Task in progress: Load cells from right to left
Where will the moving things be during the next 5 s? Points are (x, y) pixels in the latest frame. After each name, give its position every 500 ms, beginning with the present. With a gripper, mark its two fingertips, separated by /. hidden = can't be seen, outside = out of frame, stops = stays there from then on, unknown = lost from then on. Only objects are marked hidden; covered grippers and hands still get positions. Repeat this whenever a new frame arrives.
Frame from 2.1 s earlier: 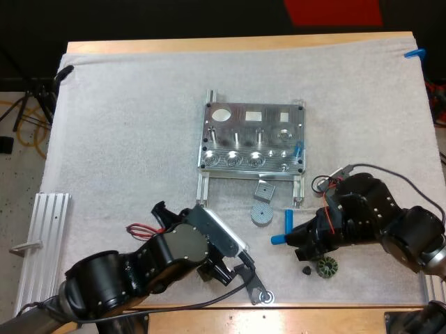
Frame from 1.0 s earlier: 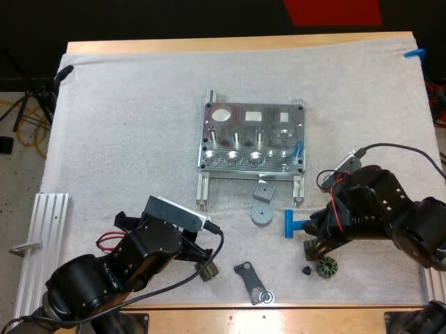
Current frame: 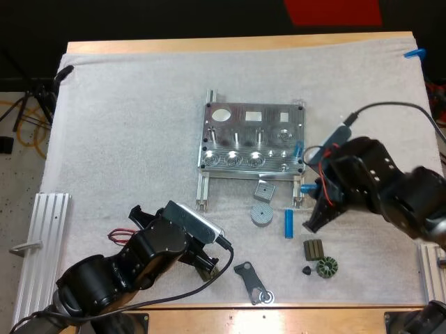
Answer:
blue cylindrical cell: (314, 189) (290, 157) hidden hidden hidden hidden hidden hidden hidden hidden hidden
robot's right gripper: (310, 190)/(315, 180) (289, 156)/(293, 145) (282, 150)/(284, 139) (279, 150)/(279, 140) (286, 144)/(287, 135) (282, 149)/(283, 140) (284, 149)/(284, 140) (284, 149)/(285, 140) (284, 149)/(285, 139) (281, 145)/(283, 124) (280, 134)/(283, 112)

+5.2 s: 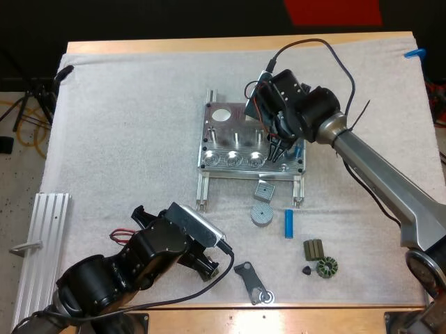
robot's right gripper: (280, 133)/(283, 111) (281, 138)/(284, 117) (283, 141)/(286, 120) (284, 143)/(288, 121) (283, 144)/(288, 123) (285, 158)/(290, 138) (284, 140)/(290, 119) (282, 145)/(288, 124) (284, 138)/(290, 117) (292, 130)/(302, 109) (306, 138)/(318, 116)

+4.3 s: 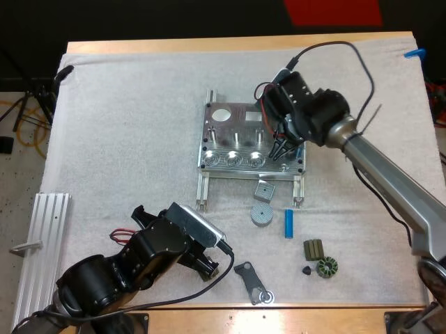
robot's left gripper: (191, 213)/(215, 226) (191, 213)/(215, 227) (191, 213)/(215, 227) (191, 213)/(215, 227) (193, 215)/(216, 228) (194, 216)/(217, 230) (197, 213)/(220, 227) (197, 213)/(220, 226) (197, 213)/(220, 226) (220, 215)/(241, 229) (266, 220)/(287, 234)
robot's right gripper: (287, 134)/(295, 113) (304, 134)/(316, 113) (310, 140)/(324, 118) (321, 152)/(336, 129) (341, 193)/(356, 171) (354, 206)/(370, 184) (357, 206)/(373, 184) (357, 206)/(373, 184) (353, 209)/(369, 187) (361, 231)/(377, 209) (373, 242)/(390, 221)

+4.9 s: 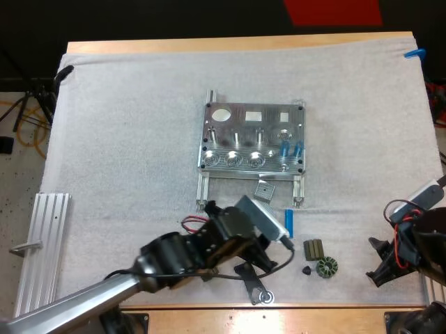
blue cylindrical cell: (289, 223) hidden hidden hidden hidden (291, 223) (287, 227) (282, 231) (277, 236) (285, 232) (289, 230)
robot's left gripper: (259, 217)/(280, 232) (290, 216)/(312, 227) (289, 227)/(311, 235) (289, 237)/(311, 244) (288, 227)/(308, 231) (294, 230)/(303, 232) (283, 216)/(291, 223) (265, 216)/(271, 226) (276, 233)/(280, 244) (289, 228)/(293, 239) (291, 228)/(295, 239)
robot's right gripper: (372, 242)/(388, 220) (374, 242)/(391, 221) (374, 242)/(391, 221) (374, 241)/(391, 221) (374, 241)/(391, 220) (373, 240)/(390, 219) (368, 239)/(385, 218) (340, 242)/(355, 221) (309, 237)/(325, 216) (301, 235)/(317, 216) (294, 237)/(308, 222)

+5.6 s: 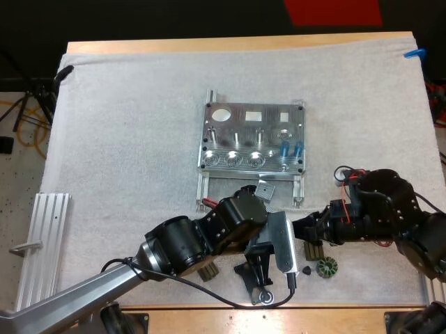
blue cylindrical cell: hidden hidden hidden hidden (314, 209) (321, 194) (308, 173) hidden hidden hidden hidden
robot's left gripper: (292, 228)/(296, 240) (291, 226)/(295, 237) (268, 215)/(283, 249) (225, 203)/(255, 227) (196, 212)/(230, 224) (179, 219)/(214, 229) (173, 221)/(207, 228) (177, 221)/(211, 230) stops
robot's right gripper: (286, 229)/(298, 218) (288, 226)/(293, 221) (290, 225)/(295, 218) (298, 225)/(303, 217) (316, 215)/(322, 206) (322, 198)/(328, 188) (306, 170)/(312, 160) (282, 143)/(287, 133) (272, 145)/(276, 135) (263, 144)/(266, 135) (267, 146)/(269, 136)

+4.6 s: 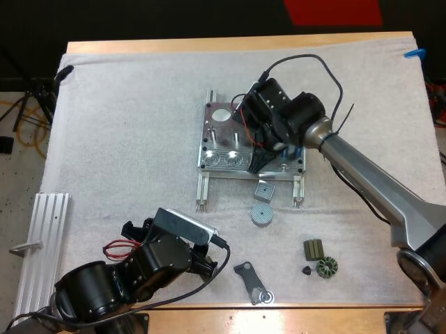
robot's left gripper: (178, 222)/(212, 232) (178, 222)/(212, 232) (178, 222)/(212, 232) (178, 222)/(212, 232) (178, 222)/(212, 232) (178, 222)/(212, 232) (178, 222)/(212, 232) (178, 222)/(212, 232) (178, 222)/(212, 232) (178, 221)/(212, 231) (189, 206)/(222, 223)
robot's right gripper: (263, 145)/(265, 135) (267, 146)/(269, 136) (267, 148)/(268, 139) (266, 152)/(269, 136) (264, 142)/(270, 119) (273, 140)/(279, 117) (274, 143)/(280, 121) (276, 140)/(283, 118) (280, 138)/(288, 116) (286, 130)/(298, 108) (302, 140)/(318, 117)

